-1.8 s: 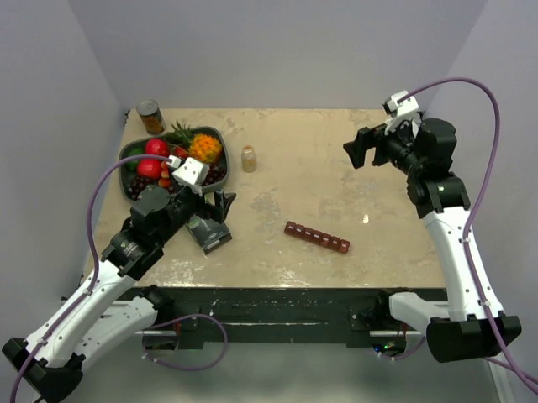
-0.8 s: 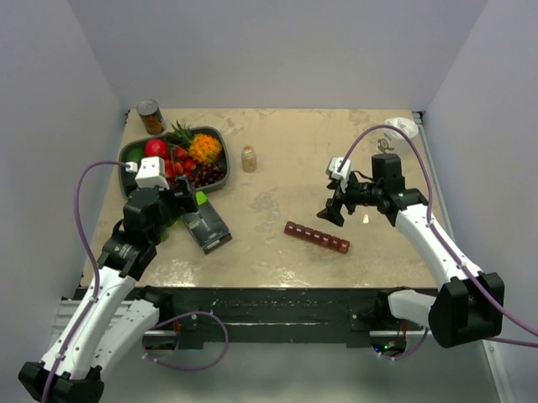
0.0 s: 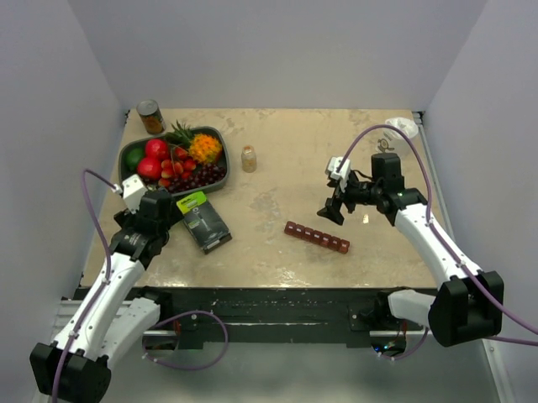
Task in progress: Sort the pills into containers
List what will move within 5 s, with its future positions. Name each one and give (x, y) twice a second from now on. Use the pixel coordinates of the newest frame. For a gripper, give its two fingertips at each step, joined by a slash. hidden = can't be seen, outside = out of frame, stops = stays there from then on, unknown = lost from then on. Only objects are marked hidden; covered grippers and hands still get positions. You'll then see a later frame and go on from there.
red weekly pill organizer: (317, 238) (317, 238) (317, 238) (317, 238) (317, 238) (317, 238) (317, 237) (316, 236) (318, 229) stops
robot's left gripper: (141, 226)/(169, 210) (196, 202)/(218, 205) (254, 225)/(264, 229) (272, 221)/(282, 222) (280, 226)/(289, 227) (283, 225)/(290, 226) stops
robot's right gripper: (318, 213)/(328, 185) (307, 245)/(308, 216) (297, 242)/(301, 215) (294, 238)/(299, 218) (296, 238)/(299, 222) (296, 235)/(299, 224) (296, 235)/(299, 225) (295, 233)/(298, 224) (300, 232)/(305, 219) (300, 225)/(306, 212) (298, 234)/(304, 214)

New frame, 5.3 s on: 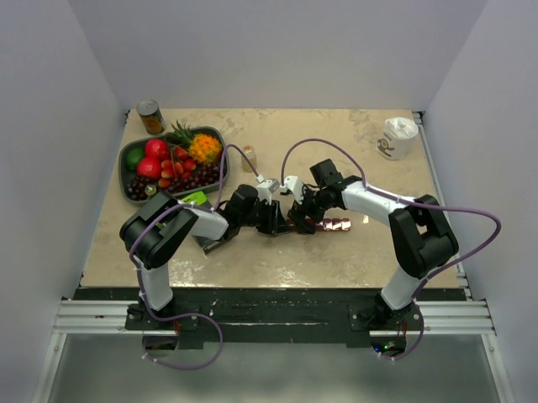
robot's left gripper: (285, 228)/(290, 230) (285, 228)/(291, 230) (286, 228)/(292, 230) (287, 228)/(292, 230) (288, 228)/(293, 230) (288, 228)/(293, 230) (288, 228)/(293, 230) (283, 228)/(293, 230) (270, 210)/(286, 215) (224, 183)/(250, 197) (166, 194)/(200, 197)
robot's right gripper: (298, 232)/(305, 212) (297, 228)/(304, 211) (297, 218)/(304, 202) (298, 215)/(307, 199) (298, 217)/(309, 199) (302, 210)/(312, 197) (308, 212)/(315, 204) (310, 201)/(323, 183) stops

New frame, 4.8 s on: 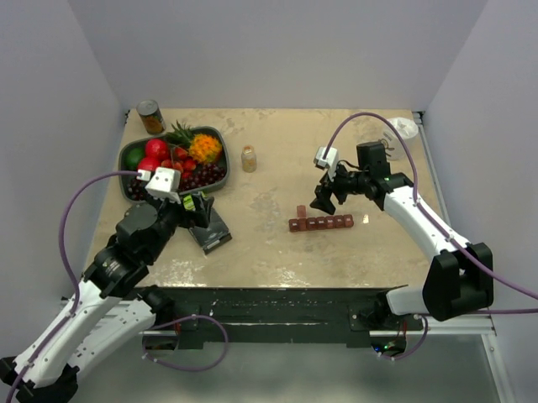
green pill bottle: hidden (159, 231) (159, 231) (159, 231) hidden hidden (171, 157) (268, 213) (289, 248) (288, 245) (287, 244)
robot's left gripper: (180, 190)/(213, 196) (141, 198)/(174, 193) (137, 212)/(167, 198) (138, 233)/(163, 217) (140, 228)/(154, 219) (118, 211)/(134, 200) (149, 149)/(169, 149) (261, 199)/(271, 209) (286, 234)/(295, 247) (281, 223)/(298, 245) (281, 224)/(293, 245)
robot's right gripper: (311, 205)/(321, 182) (311, 205)/(321, 183) (312, 205)/(321, 182) (312, 205)/(321, 182) (312, 206)/(321, 183) (312, 206)/(321, 183) (312, 206)/(321, 183) (313, 221)/(316, 195) (316, 223)/(318, 196) (316, 226)/(317, 199) (316, 228)/(317, 201)

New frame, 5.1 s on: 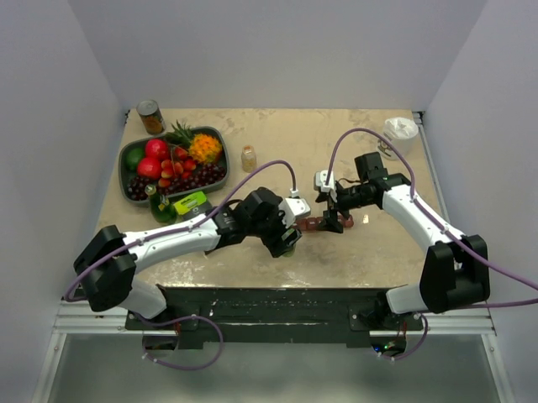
green pill bottle: (287, 243) (287, 243) (286, 223) (297, 208) (294, 206) (295, 204) (298, 202) (299, 213) (300, 225) stops
robot's left gripper: (281, 226)/(292, 248) (286, 231)/(293, 245) (278, 211)/(288, 222) (290, 200)/(300, 208) (285, 199)/(296, 205) (283, 198)/(294, 197) (263, 192)/(284, 181) (252, 205)/(265, 232) (264, 212)/(267, 246) (269, 215)/(269, 248) (288, 219)/(285, 250)
robot's right gripper: (316, 228)/(316, 202) (316, 229)/(316, 202) (311, 226)/(311, 195) (294, 230)/(294, 205) (292, 222)/(293, 207) (293, 217)/(296, 202) (296, 214)/(300, 199) (301, 236)/(300, 220) (303, 241)/(300, 225) stops

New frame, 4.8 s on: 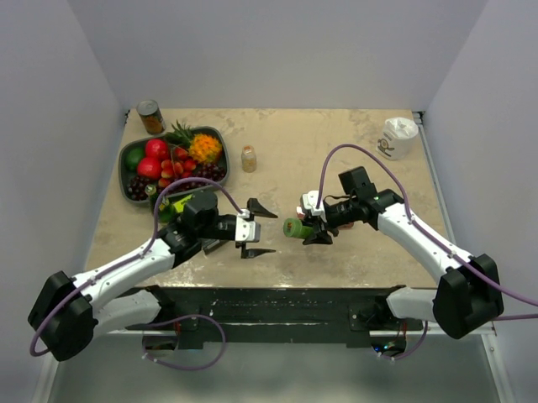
robot's left gripper: (277, 217)/(276, 249) (291, 215)/(291, 241) (293, 221)/(294, 236) (288, 224)/(298, 231) (284, 222)/(297, 214) (272, 219)/(279, 238) (261, 203)/(270, 235) (272, 205)/(277, 238) (293, 206)/(295, 238) (298, 218)/(298, 234) (296, 218)/(304, 226)

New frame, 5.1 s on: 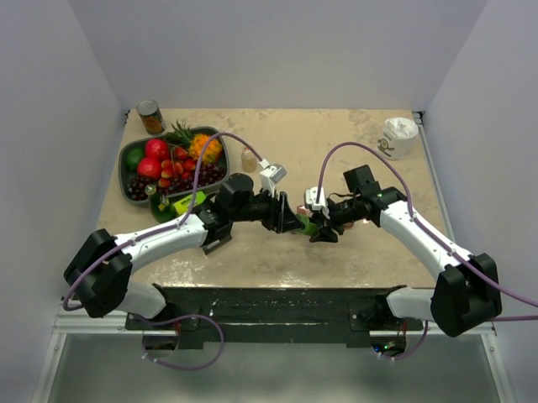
robot's left gripper: (296, 220)/(304, 226) (283, 214)/(298, 219) (261, 205)/(272, 235) (271, 204)/(274, 238) (284, 208)/(284, 241) (297, 209)/(295, 239) (298, 215)/(299, 233) (297, 224)/(309, 226) (285, 216)/(298, 225) (273, 212)/(283, 234) (270, 193)/(277, 228)

